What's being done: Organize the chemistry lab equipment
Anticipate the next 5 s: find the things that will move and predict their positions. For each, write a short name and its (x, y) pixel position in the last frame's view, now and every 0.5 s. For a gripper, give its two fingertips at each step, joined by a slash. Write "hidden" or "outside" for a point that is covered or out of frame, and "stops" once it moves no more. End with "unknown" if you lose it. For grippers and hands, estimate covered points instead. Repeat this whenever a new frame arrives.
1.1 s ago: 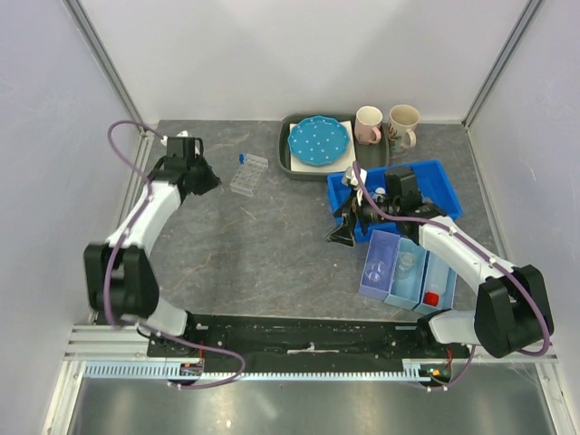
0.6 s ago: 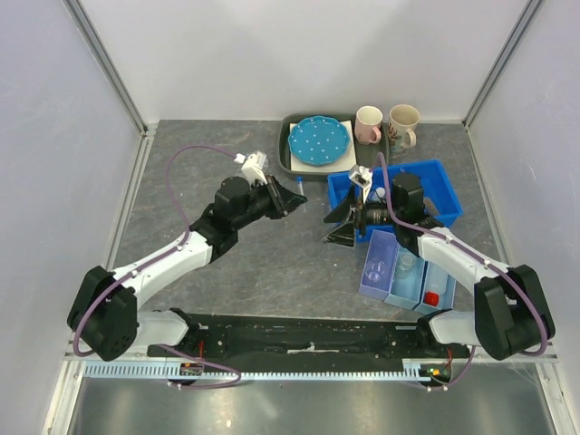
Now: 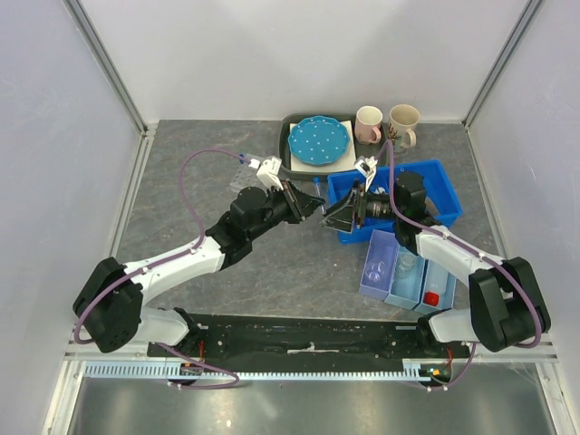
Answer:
blue-capped test tube: (319, 195) (323, 198) (324, 199) (320, 207) (320, 212) hidden hidden hidden hidden hidden hidden
robot's left gripper: (322, 199)/(323, 199) (326, 203)/(328, 203) (317, 209)/(330, 209) (294, 189)/(312, 186) (317, 203)/(323, 202) (310, 200)/(310, 200) (239, 162)/(239, 162) (238, 151)/(238, 151) (239, 161)/(239, 161) (240, 167)/(240, 167) (233, 173)/(245, 170)
robot's right gripper: (320, 222)/(324, 213) (321, 219)/(323, 216) (322, 221)/(323, 219) (320, 227)/(321, 225) (320, 232)/(320, 230) (319, 237)/(322, 222) (325, 240)/(329, 218) stops

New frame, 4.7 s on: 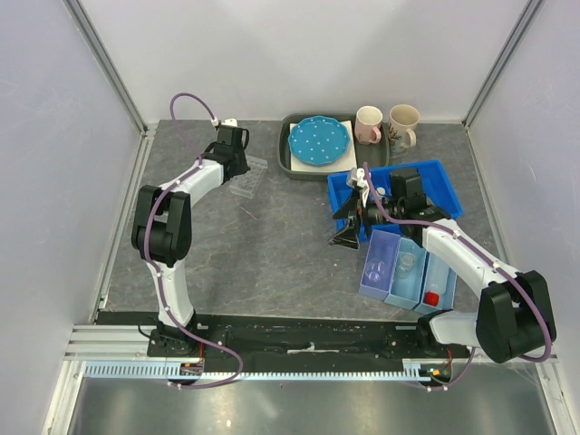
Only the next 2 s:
robot's left gripper: (239, 168)/(241, 168) (229, 167)/(244, 164) (209, 155)/(238, 152) (204, 189)/(230, 194) (192, 202)/(220, 210)
robot's right gripper: (328, 240)/(333, 217) (329, 240)/(334, 217) (356, 210)/(371, 187) (436, 153)/(477, 155) (457, 157)/(498, 167)

